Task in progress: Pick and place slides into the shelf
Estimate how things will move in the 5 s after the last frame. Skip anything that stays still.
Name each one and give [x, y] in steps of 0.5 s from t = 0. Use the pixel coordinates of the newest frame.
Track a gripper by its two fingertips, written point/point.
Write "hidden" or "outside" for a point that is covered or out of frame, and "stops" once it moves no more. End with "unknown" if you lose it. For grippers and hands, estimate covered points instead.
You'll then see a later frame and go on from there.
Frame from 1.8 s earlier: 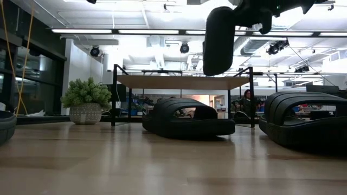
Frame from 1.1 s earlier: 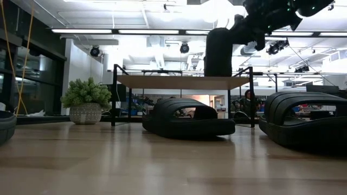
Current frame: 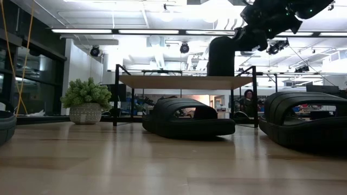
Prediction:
black slide sandal: [221, 62] [225, 63] [232, 63] [235, 68] [237, 71] [237, 71] [237, 71] [237, 71] [236, 71] [232, 72] [230, 72]
wooden shelf with black frame: [185, 91] [188, 91] [194, 90] [194, 90] [194, 90] [194, 90] [194, 90] [194, 90] [193, 91] [189, 91] [187, 91]
robot's right gripper: [223, 51]/[221, 50] [230, 55]/[228, 54] [237, 56]/[234, 56] [244, 61]/[240, 64] [250, 58]/[245, 64] [247, 60]/[247, 60] [258, 67]/[262, 62] [259, 71]/[264, 67] [253, 75]/[258, 70] [249, 73]/[255, 69] [258, 75]/[264, 68]

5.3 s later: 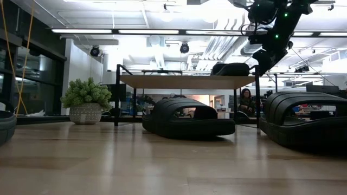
robot's right gripper: [260, 76]/[268, 70] [266, 68]/[275, 64] [254, 48]/[258, 55] outside/[249, 22] [265, 22]/[256, 46] [289, 52]/[276, 68] [333, 84]/[306, 86] [331, 90]/[298, 82] [334, 110]/[301, 90] [327, 117]/[304, 97] [321, 109]/[308, 95]

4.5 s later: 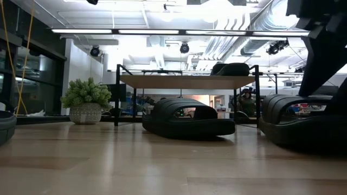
black slide sandal: [313, 124] [312, 120] [310, 112] [298, 86] [262, 44] [223, 20] [200, 5] hidden hidden hidden hidden
robot's right gripper: [327, 117]/[304, 97] [321, 109]/[308, 95] [310, 100]/[309, 99] [285, 63]/[285, 63] [263, 10]/[263, 10] outside outside outside outside outside outside

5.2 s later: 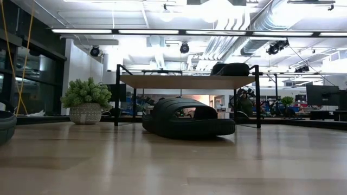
black slide sandal: hidden hidden hidden hidden hidden hidden [114, 30] [114, 24] [114, 14] [114, 8] [117, 7]
robot's left gripper: outside outside outside outside outside outside [118, 0]/outside [116, 9]/[115, 10] outside outside outside

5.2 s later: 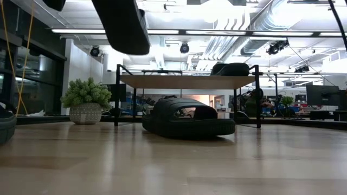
black slide sandal: [118, 6] [119, 6] [120, 7] [119, 8] [118, 10] [122, 12] [126, 13] [137, 8] [151, 7] [163, 8] [181, 6]
robot's right gripper: outside outside [137, 10]/[144, 7] [134, 19]/[141, 17] [138, 19]/[138, 19] [139, 21]/[139, 21] [144, 23]/[144, 23] [153, 12]/[153, 12] [164, 10]/[164, 10] [170, 20]/[170, 20] outside

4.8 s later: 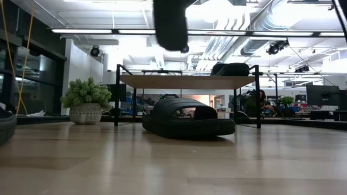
black slide sandal: [170, 9] [199, 2] [204, 2] [213, 1] [215, 7] [214, 14] [211, 18] [204, 33] [201, 43] [200, 50] [202, 54]
robot's right gripper: [178, 13]/[178, 13] outside outside outside outside [221, 11]/[221, 11] [218, 20]/[218, 20] [210, 36]/[210, 36] [206, 48]/[206, 48] [206, 52]/[206, 52] [208, 55]/[208, 55]

